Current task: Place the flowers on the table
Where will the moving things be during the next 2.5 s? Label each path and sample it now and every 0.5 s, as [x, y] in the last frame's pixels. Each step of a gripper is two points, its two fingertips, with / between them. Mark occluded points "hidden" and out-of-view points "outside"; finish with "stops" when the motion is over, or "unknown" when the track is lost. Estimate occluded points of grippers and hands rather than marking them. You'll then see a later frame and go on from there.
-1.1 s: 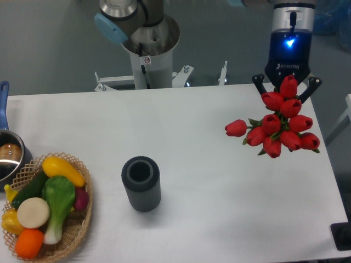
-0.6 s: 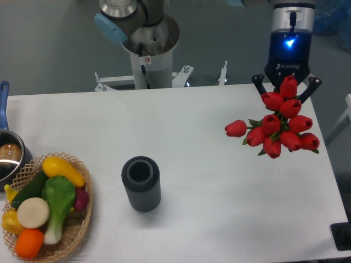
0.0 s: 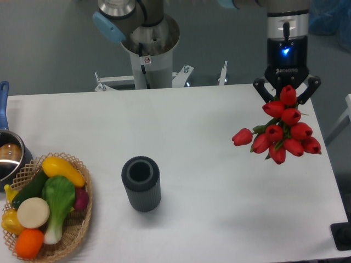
red tulip bouquet: [282, 128] [250, 162] [234, 183] [224, 198] [219, 204] [218, 207]
gripper: [291, 121]/[281, 121] [261, 151]/[253, 149] [248, 168]/[240, 166] [235, 185]/[228, 182] [228, 189]/[222, 186] [241, 197]/[217, 186]

